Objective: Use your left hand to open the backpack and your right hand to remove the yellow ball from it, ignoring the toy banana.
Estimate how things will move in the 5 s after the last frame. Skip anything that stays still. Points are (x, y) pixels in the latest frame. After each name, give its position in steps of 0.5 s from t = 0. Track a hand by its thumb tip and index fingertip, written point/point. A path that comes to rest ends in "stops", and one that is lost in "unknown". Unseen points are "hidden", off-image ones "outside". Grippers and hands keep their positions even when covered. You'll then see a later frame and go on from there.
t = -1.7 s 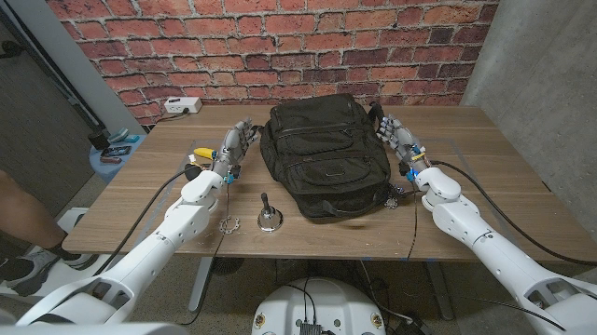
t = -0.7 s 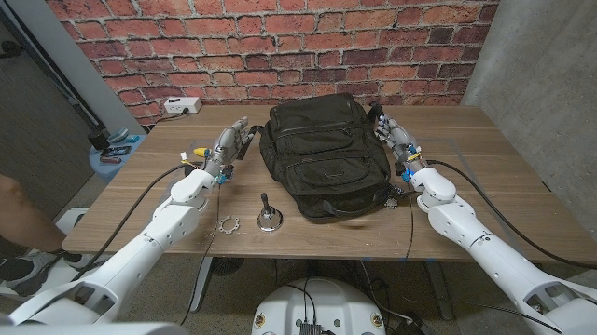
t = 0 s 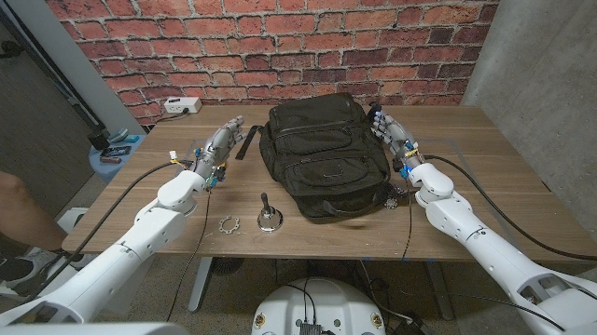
left robot hand: (243, 135)/(242, 116) (246, 132)/(244, 115) (248, 129)/(247, 113) (251, 128)/(252, 113) (260, 129)/(259, 111) (268, 133)/(264, 113) (272, 139)/(269, 117) (277, 145)/(275, 120) (281, 154)/(279, 126) (281, 161)/(280, 130) (282, 170)/(283, 134)
right robot hand: (372, 128)/(377, 114) (371, 127)/(376, 112) (370, 126)/(376, 111) (369, 125)/(375, 109) (370, 123)/(377, 107) (374, 121)/(382, 106) (382, 121)/(390, 105) (390, 120)/(398, 104) (395, 122)/(404, 105) (400, 121)/(410, 105) (404, 122)/(414, 106)

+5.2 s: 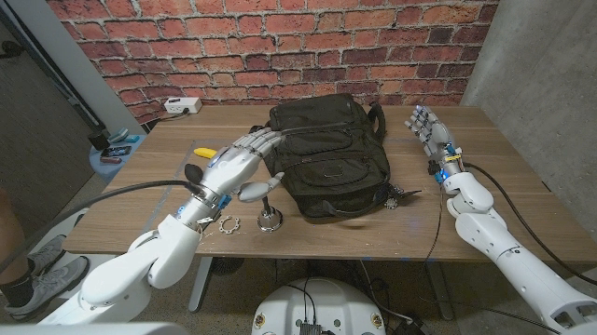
left robot hand: (283, 173)/(285, 138) (286, 181)/(291, 145) (286, 186)/(292, 150) (285, 190)/(291, 154) (287, 191)/(293, 154) (290, 193)/(295, 153) (292, 196)/(297, 155) (294, 196)/(299, 157) (293, 194)/(298, 157) stops
right robot hand: (406, 123)/(416, 107) (408, 123)/(420, 107) (410, 124)/(422, 108) (411, 124)/(424, 108) (412, 124)/(426, 109) (415, 125)/(429, 109) (418, 125)/(432, 110) (420, 126)/(434, 112) stops

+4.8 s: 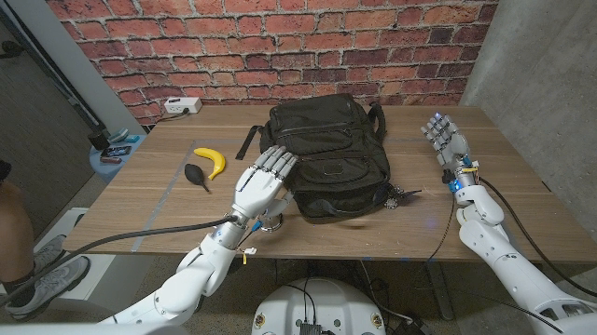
left robot hand: (293, 192)/(297, 158) (293, 188)/(295, 164) (294, 185)/(294, 167) (296, 179)/(295, 164) (297, 170)/(295, 155) (297, 159)/(294, 143) (297, 148)/(292, 132) (298, 138)/(291, 124) (298, 128)/(290, 115) (298, 122)/(289, 112) (298, 118)/(288, 110)
right robot hand: (422, 128)/(436, 114) (420, 129)/(434, 115) (418, 129)/(432, 115) (418, 129)/(431, 115) (417, 129)/(430, 115) (418, 130)/(431, 115) (419, 131)/(431, 115) (418, 131)/(429, 114) (417, 131)/(426, 114) (414, 134)/(422, 116) (412, 136)/(419, 118)

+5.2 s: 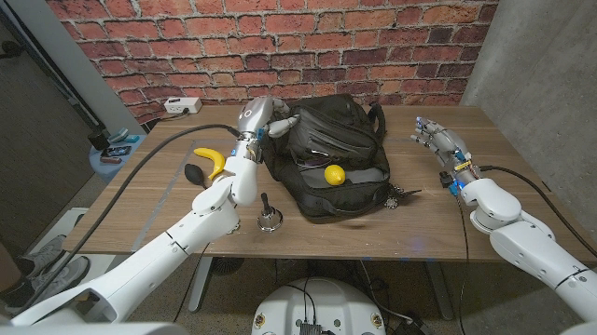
left robot hand: (298, 116)/(288, 109) (299, 113)/(289, 107) (297, 112)/(287, 105) (296, 112)/(286, 105) (293, 107)/(284, 101) (294, 102)/(284, 97) (295, 100)/(285, 96) (292, 98)/(284, 95) (286, 96)/(279, 94) stops
right robot hand: (411, 137)/(418, 119) (407, 139)/(412, 121) (402, 143)/(407, 124) (400, 147)/(404, 128) (400, 152)/(400, 134) (398, 155)/(395, 139) (390, 153)/(392, 142) (382, 154)/(386, 145) (375, 155)/(380, 146) (367, 157)/(371, 146) (359, 158)/(363, 147)

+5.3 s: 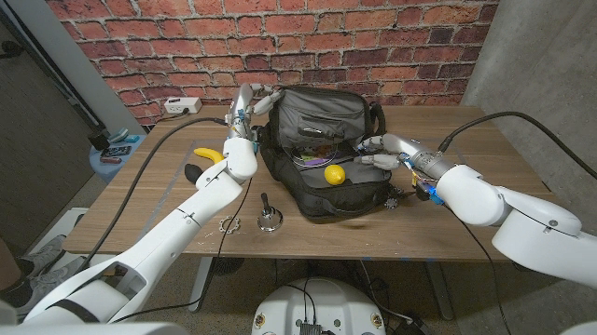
left robot hand: (282, 92)/(274, 90) (278, 92)/(270, 90) (275, 91)/(266, 90) (272, 92)/(263, 91) (272, 93)/(263, 92) (271, 95)/(262, 93) (268, 96)/(260, 95) stops
right robot hand: (354, 159)/(358, 147) (344, 160)/(350, 146) (337, 160)/(342, 146) (332, 163)/(337, 148) (327, 167)/(332, 150) (325, 171)/(330, 151) (325, 172)/(329, 153) (325, 173)/(329, 153) (325, 174)/(329, 154) (326, 176)/(329, 155) (328, 180)/(331, 158)

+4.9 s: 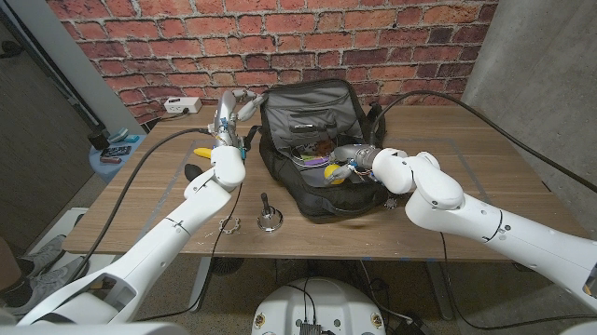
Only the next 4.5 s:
yellow ball: (334, 175) (335, 173) (335, 173) (334, 173) (333, 172) (334, 170) (338, 170) (344, 168) (351, 165) (357, 161)
right robot hand: (327, 180)/(330, 157) (331, 181)/(333, 159) (331, 181)/(333, 159) (329, 180)/(332, 159) (329, 179)/(332, 158) (329, 178)/(333, 157) (333, 178)/(337, 156) (341, 175)/(344, 153) (347, 172)/(351, 151) (354, 167)/(359, 147)

